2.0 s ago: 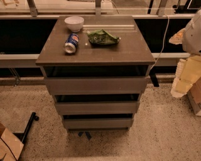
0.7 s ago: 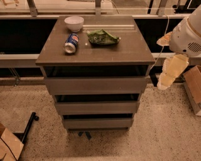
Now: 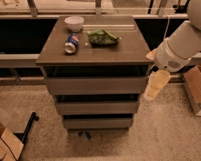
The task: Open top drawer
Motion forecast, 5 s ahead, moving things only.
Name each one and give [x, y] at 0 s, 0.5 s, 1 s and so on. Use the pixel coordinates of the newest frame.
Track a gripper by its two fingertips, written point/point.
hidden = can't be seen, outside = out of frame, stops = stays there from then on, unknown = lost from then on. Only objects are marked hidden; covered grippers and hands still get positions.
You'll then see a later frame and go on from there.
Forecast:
robot gripper: [147, 56]/[148, 99] [137, 63]/[138, 102] [134, 65]/[134, 103] [132, 66]/[131, 102] [129, 67]/[128, 100] [127, 68]/[124, 98] [125, 69]/[121, 97] [125, 71]/[120, 94] [124, 73]/[118, 91] [122, 77]/[120, 86] [122, 78]/[120, 86]

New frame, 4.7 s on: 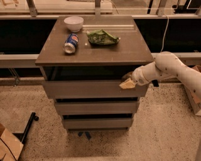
gray top drawer: [96, 83] [96, 83] [96, 83] [96, 84] [96, 85] [96, 87] [96, 88] [96, 88] [96, 88] [96, 91] [96, 92]
robot gripper: [122, 78]/[120, 86] [122, 78]/[120, 86] [121, 78]/[120, 86] [122, 78]/[120, 89] [126, 77]/[123, 101] [132, 82]/[129, 109] [132, 83]/[130, 111] [128, 83]/[127, 109] [123, 86]/[124, 106] [124, 93]/[125, 104] [124, 96]/[126, 104]

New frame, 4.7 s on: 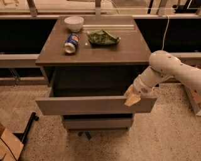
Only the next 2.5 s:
gray top drawer: [96, 92] [96, 92] [96, 92] [97, 93] [97, 95] [97, 97]
robot gripper: [124, 96]/[126, 104] [124, 96]/[126, 104] [124, 96]/[125, 105] [126, 96]/[128, 110] [130, 95]/[136, 121] [135, 101]/[137, 121]

